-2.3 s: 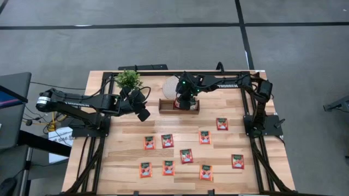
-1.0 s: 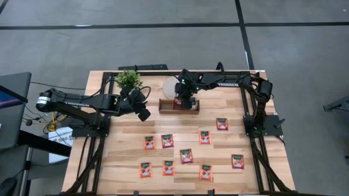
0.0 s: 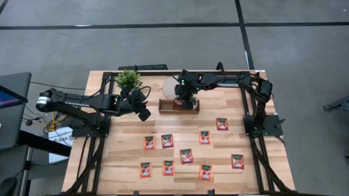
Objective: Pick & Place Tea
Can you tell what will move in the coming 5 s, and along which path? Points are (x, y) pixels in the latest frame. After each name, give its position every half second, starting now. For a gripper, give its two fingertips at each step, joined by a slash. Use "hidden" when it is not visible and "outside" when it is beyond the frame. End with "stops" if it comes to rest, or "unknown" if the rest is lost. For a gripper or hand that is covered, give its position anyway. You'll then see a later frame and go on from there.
robot's right gripper: (177, 99)/(177, 99) (177, 99)/(177, 97) (184, 96)/(184, 93) (216, 116)/(216, 114) (222, 121)/(223, 119) (221, 118)/(222, 116) (222, 119)/(222, 117) (222, 119)/(222, 116) (222, 119)/(222, 117) stops

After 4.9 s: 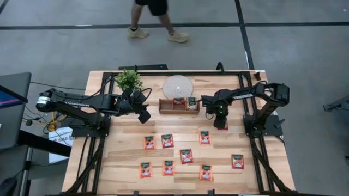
red tea packet: (222, 124) (220, 122) (219, 122) (217, 118) (207, 115) (185, 108) (176, 104) stops
robot's left gripper: (146, 100)/(149, 104) (146, 100)/(149, 104) (146, 100)/(149, 104) (146, 100)/(149, 104) (146, 102)/(149, 106) (143, 103)/(146, 107) (134, 99)/(137, 103) stops
robot's right gripper: (221, 122)/(222, 120) (220, 119)/(220, 118) (221, 118)/(221, 118) (222, 118)/(222, 118) (212, 114)/(212, 114) (189, 107)/(189, 107) (179, 100)/(179, 100) stops

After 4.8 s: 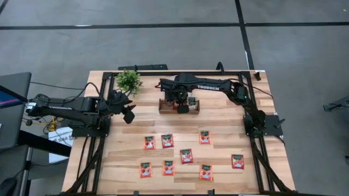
robot's right gripper: (180, 102)/(180, 102) (180, 101)/(180, 101) (181, 102)/(181, 102) (182, 102)/(182, 102) (182, 102)/(182, 102) (182, 103)/(182, 103) (183, 104)/(183, 101) (191, 115)/(190, 112) (223, 137)/(223, 133) (237, 151)/(238, 148) (241, 157)/(241, 154)

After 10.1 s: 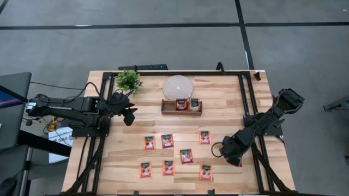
red tea packet: (236, 160) hidden hidden hidden hidden hidden hidden (231, 141) hidden hidden hidden
robot's right gripper: (238, 154)/(239, 153) (235, 149)/(235, 149) (234, 145)/(234, 145) (235, 144)/(235, 144) (232, 144)/(233, 142) (228, 145)/(231, 142) (230, 144)/(231, 142) (227, 136)/(227, 136) (207, 114)/(207, 114) (183, 102)/(183, 102) (180, 101)/(180, 101)

